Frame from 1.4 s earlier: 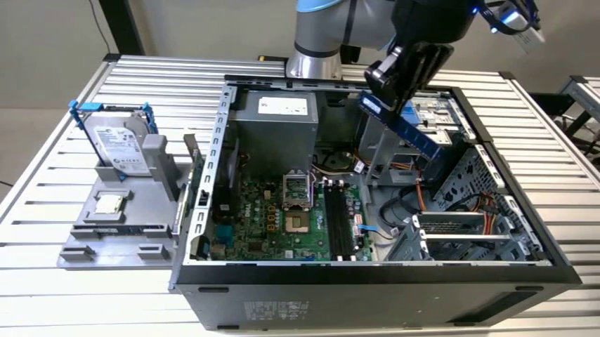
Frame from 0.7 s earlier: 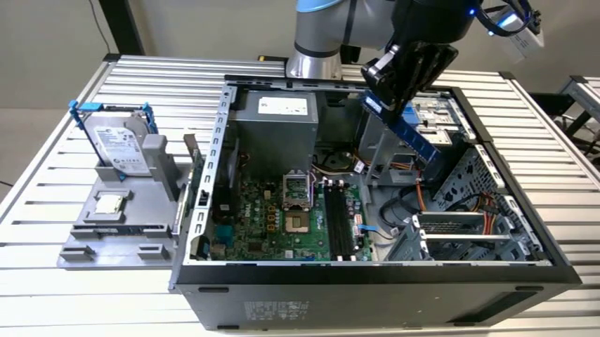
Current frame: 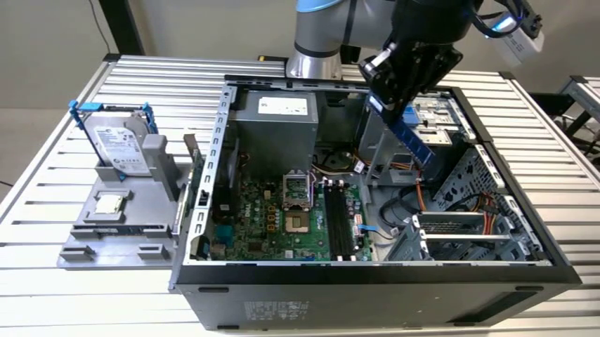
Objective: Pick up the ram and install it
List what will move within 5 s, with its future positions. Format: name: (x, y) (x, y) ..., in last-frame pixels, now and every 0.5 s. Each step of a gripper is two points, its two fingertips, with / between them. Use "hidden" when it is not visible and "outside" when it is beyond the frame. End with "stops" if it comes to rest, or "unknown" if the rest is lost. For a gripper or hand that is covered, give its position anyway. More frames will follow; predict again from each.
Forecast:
RAM stick: (400, 127) (400, 128) (399, 130) (399, 130) (398, 133) (396, 136) (395, 140) (393, 143) (391, 148) (389, 152) (387, 157)
gripper: (389, 120)/(389, 120) (390, 121)/(390, 121) (390, 121)/(390, 121) (390, 121)/(390, 121) (390, 122)/(390, 122) (389, 124)/(389, 124) (387, 128)/(387, 128) (386, 131)/(386, 131) (385, 135)/(385, 135) (383, 139)/(383, 139) (382, 143)/(382, 143)

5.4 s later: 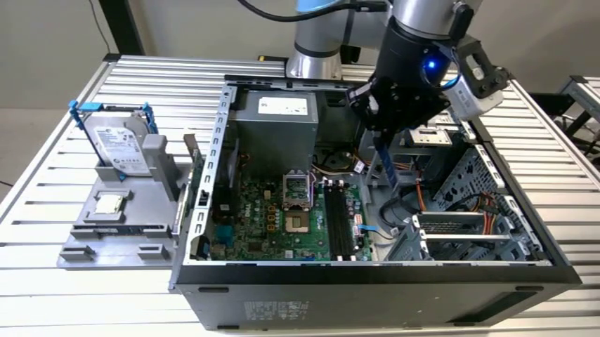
RAM stick: (385, 160) (382, 165) (380, 169) (377, 173) (375, 177) (373, 181) (371, 185) (369, 188) (368, 191) (367, 195) (365, 198)
gripper: (380, 147)/(380, 147) (378, 151)/(378, 151) (375, 155)/(375, 155) (373, 159)/(373, 159) (370, 163)/(370, 163) (369, 167)/(369, 167) (366, 171)/(366, 171) (365, 174)/(365, 174) (363, 179)/(363, 179) (363, 185)/(363, 185) (362, 188)/(362, 188)

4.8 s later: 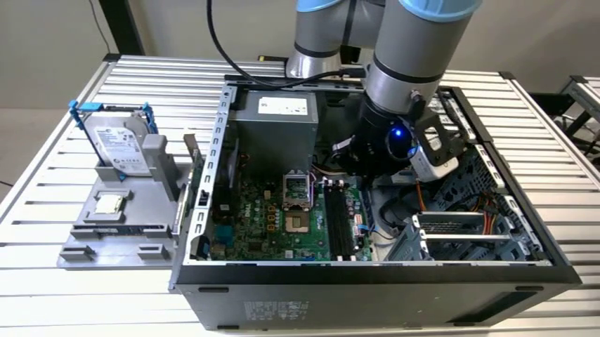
RAM stick: (366, 197) (363, 200) (362, 201) (362, 202) (360, 205) (358, 207) (357, 208) (356, 209) stops
gripper: (363, 187)/(363, 187) (359, 189)/(359, 189) (359, 189)/(359, 189) (358, 192)/(358, 192) (357, 194)/(357, 194) (355, 196)/(355, 196) (354, 198)/(354, 198) (353, 199)/(353, 199) stops

